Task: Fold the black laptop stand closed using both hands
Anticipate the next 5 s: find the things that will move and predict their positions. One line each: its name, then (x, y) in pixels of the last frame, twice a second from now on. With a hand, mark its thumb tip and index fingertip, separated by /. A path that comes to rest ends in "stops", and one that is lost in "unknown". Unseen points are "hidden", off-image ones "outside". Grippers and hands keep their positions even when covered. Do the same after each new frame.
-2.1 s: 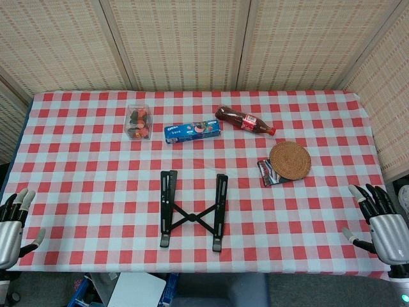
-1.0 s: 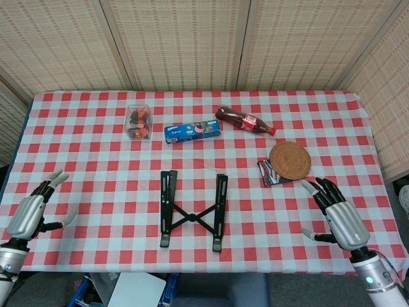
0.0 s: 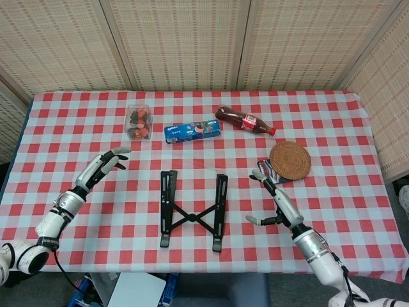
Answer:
black laptop stand: (193, 210) (193, 210) (193, 210) (188, 213) (183, 217) (183, 221) (183, 222) (183, 222) (184, 222) (186, 222) (189, 221)
left robot hand: (118, 159)/(130, 150) (132, 155)/(148, 153) (146, 159)/(163, 164) (145, 161)/(164, 173) (123, 172)/(149, 186) (114, 202)/(141, 215) (115, 215)/(139, 230) (116, 219)/(139, 235) (118, 218)/(142, 234) (120, 212)/(146, 226) (120, 207)/(147, 217)
right robot hand: (246, 217)/(252, 170) (232, 210)/(239, 169) (221, 209)/(226, 170) (213, 206)/(212, 176) (212, 226)/(201, 193) (216, 251)/(201, 216) (211, 251)/(196, 216) (206, 252)/(192, 218) (207, 257)/(193, 224) (210, 259)/(197, 229) (212, 262)/(199, 232)

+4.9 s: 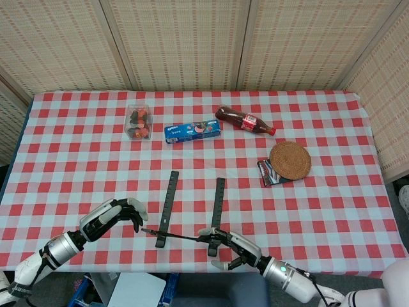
left robot hand: (121, 208)/(147, 220) (118, 209)/(146, 206) (126, 232)/(142, 198) (134, 244)/(148, 217) (146, 241)/(155, 226) (152, 239)/(160, 229) (154, 238)/(160, 231) (153, 239)/(157, 232) (151, 241)/(155, 235) stops
right robot hand: (212, 262)/(199, 233) (215, 259)/(202, 229) (226, 256)/(211, 223) (236, 238)/(222, 204) (238, 232)/(225, 199) (239, 230)/(228, 197) (241, 230)/(230, 196) (242, 231)/(231, 198) (240, 237)/(229, 208) (233, 249)/(220, 226) (222, 257)/(213, 238)

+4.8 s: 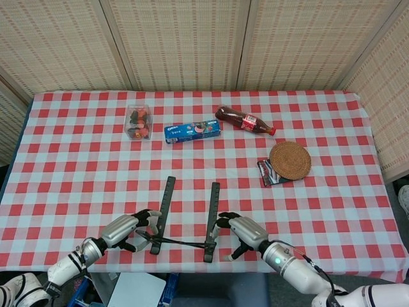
left robot hand: (150, 241)/(157, 233) (148, 240)/(156, 233) (148, 240)/(156, 233) (148, 240)/(156, 233) (146, 240)/(158, 216) (139, 234)/(152, 205) (132, 223)/(146, 193) (135, 210)/(153, 182) (146, 206)/(166, 180) (154, 208)/(174, 182) (157, 208)/(176, 183)
right robot hand: (227, 258)/(213, 237) (215, 254)/(212, 239) (213, 253)/(210, 241) (211, 253)/(210, 242) (208, 256)/(200, 229) (209, 236)/(206, 193) (220, 215)/(221, 165) (225, 225)/(208, 185) (221, 238)/(193, 209) (217, 239)/(190, 215) (216, 237)/(189, 214)

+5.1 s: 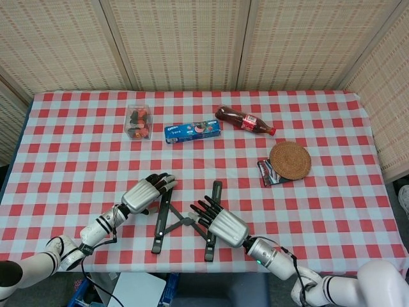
left robot hand: (158, 209)/(176, 183) (161, 210)/(179, 184) (163, 212)/(180, 185) (167, 215)/(184, 185) (165, 211)/(179, 180) (146, 204)/(158, 171) (133, 202)/(144, 168) (127, 202)/(137, 168) (126, 202)/(135, 168) (125, 202)/(134, 167) (103, 198)/(107, 161)
right robot hand: (215, 237)/(189, 214) (215, 236)/(187, 213) (212, 235)/(183, 210) (207, 231)/(179, 205) (205, 230)/(175, 206) (202, 236)/(171, 224) (198, 235)/(168, 230) (195, 235)/(165, 232) (193, 235)/(170, 234) (193, 233)/(163, 226) (220, 212)/(190, 190)

